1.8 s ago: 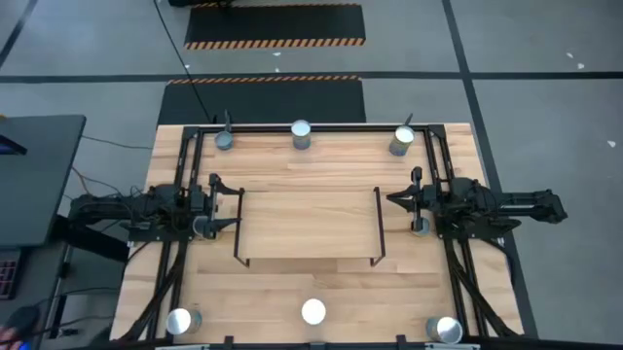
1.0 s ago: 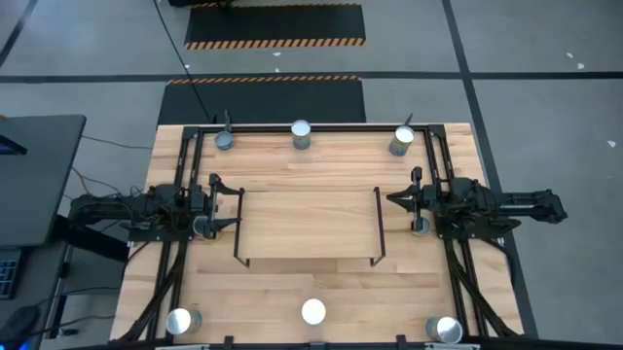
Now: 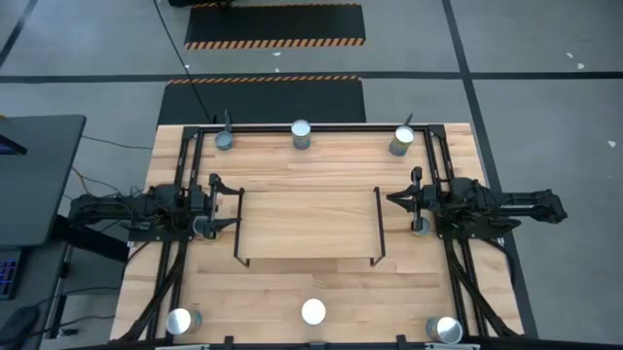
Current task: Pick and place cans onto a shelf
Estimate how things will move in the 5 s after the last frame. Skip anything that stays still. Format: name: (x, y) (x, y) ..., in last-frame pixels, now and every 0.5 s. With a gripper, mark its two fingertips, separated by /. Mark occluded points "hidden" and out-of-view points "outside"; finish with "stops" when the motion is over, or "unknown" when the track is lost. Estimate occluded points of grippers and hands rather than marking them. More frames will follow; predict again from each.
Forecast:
robot's right gripper: (386, 197)/(386, 195) (386, 197)/(386, 195) (386, 196)/(386, 194) (387, 195)/(387, 193) (390, 191)/(391, 190) (396, 166)/(396, 165) (400, 165)/(403, 162) (417, 202)/(426, 187) (427, 214)/(447, 202) (425, 221)/(442, 206) (408, 213)/(429, 210)

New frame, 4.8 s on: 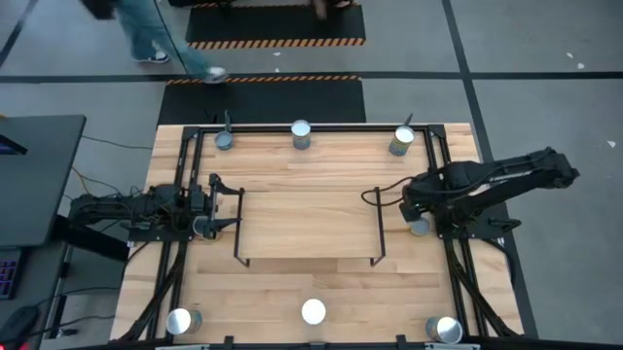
yellow-labelled tin can: (401, 141) (401, 141) (401, 141) (401, 141) (401, 141) (401, 141) (401, 141) (399, 140) (397, 139) (381, 161) (364, 182)
robot's right gripper: (411, 216)/(433, 209) (408, 214)/(430, 211) (400, 173)/(421, 172) (385, 137)/(405, 137) (397, 130)/(418, 131) (392, 128)/(414, 131) (393, 132)/(414, 136) (394, 132)/(413, 136) (384, 131)/(404, 130) (352, 143)/(371, 132) (347, 191)/(364, 177)

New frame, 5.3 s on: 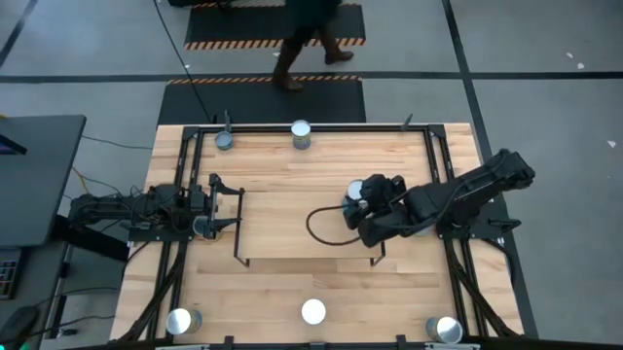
yellow-labelled tin can: (354, 195) (361, 200) stops
robot's left gripper: (245, 195)/(243, 219) (245, 195)/(243, 219) (245, 195)/(243, 219) (245, 195)/(243, 219) (245, 195)/(243, 219) (245, 195)/(243, 219) (243, 194)/(238, 217) (233, 166)/(235, 188) (269, 158)/(275, 183) (286, 107)/(302, 123) (294, 116)/(308, 127)
robot's right gripper: (346, 196)/(365, 184) (353, 202)/(373, 188) (354, 205)/(374, 189) (353, 206)/(368, 182) (366, 286)/(365, 256) (356, 322)/(351, 291) (366, 300)/(366, 270) (360, 281)/(363, 251) (362, 268)/(365, 237) (376, 240)/(381, 209) (378, 238)/(383, 208)

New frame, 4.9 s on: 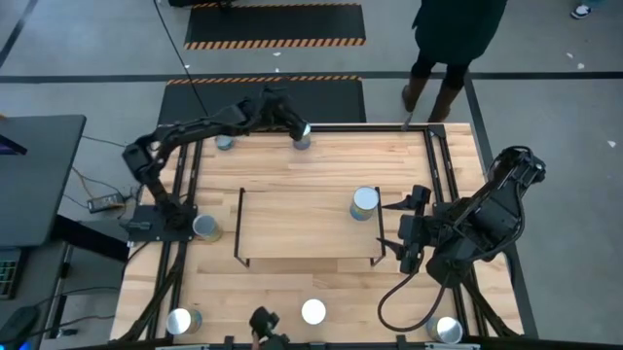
robot's left gripper: (292, 114)/(307, 125) (295, 120)/(309, 132) (296, 121)/(310, 133) (295, 119)/(309, 131) (292, 118)/(307, 130) (294, 122)/(308, 132) (295, 121)/(308, 131) (295, 121)/(309, 131) (298, 121)/(312, 132) stops
robot's right gripper: (378, 238)/(383, 208) (377, 238)/(383, 208) (377, 238)/(383, 208) (374, 230)/(382, 201) stops

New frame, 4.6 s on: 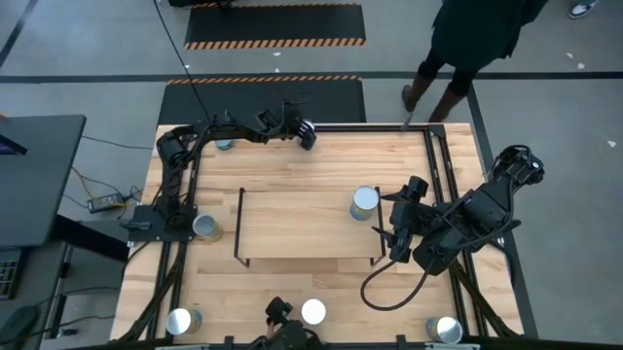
blue-labelled tin can: (306, 133) (298, 145) (295, 177) (311, 238) (329, 255) (336, 243) (340, 234) (343, 234) (344, 236) (344, 238) (349, 241)
robot's left gripper: (300, 124)/(313, 134) (297, 128)/(310, 138) (289, 162)/(301, 177) (308, 228)/(316, 248) (332, 241)/(339, 266) (339, 223)/(346, 248) (343, 220)/(348, 245) (346, 220)/(349, 245) (352, 221)/(353, 248) (319, 218)/(321, 245) (335, 211)/(339, 233)
robot's right gripper: (373, 227)/(380, 198) (373, 227)/(381, 198) (371, 226)/(379, 197) (376, 248)/(379, 216) (383, 259)/(384, 227) (384, 261)/(385, 229) stops

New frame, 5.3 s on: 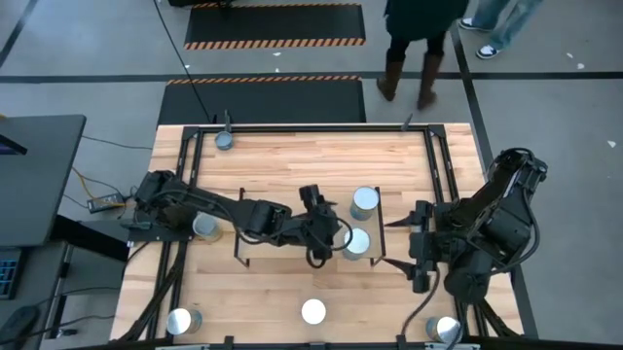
blue-labelled tin can: (355, 244) (356, 243) (358, 241) (359, 237) (360, 232) stops
robot's left gripper: (336, 205)/(340, 226) (300, 193)/(306, 215) (289, 203)/(294, 225) (287, 213)/(289, 235) (288, 218)/(290, 240) (288, 217)/(291, 239) (289, 214)/(292, 236) (297, 219)/(300, 242) (321, 285)/(316, 310) (317, 324)/outside (321, 298)/(320, 326)
robot's right gripper: (381, 257)/(383, 225) (355, 247)/(357, 217) (354, 244)/(353, 216) (363, 235)/(363, 208) (361, 234)/(361, 207) (363, 234)/(363, 206) (366, 234)/(365, 206) (383, 258)/(381, 228) (390, 314)/(386, 284) (368, 326)/(366, 297) (363, 329)/(362, 300)

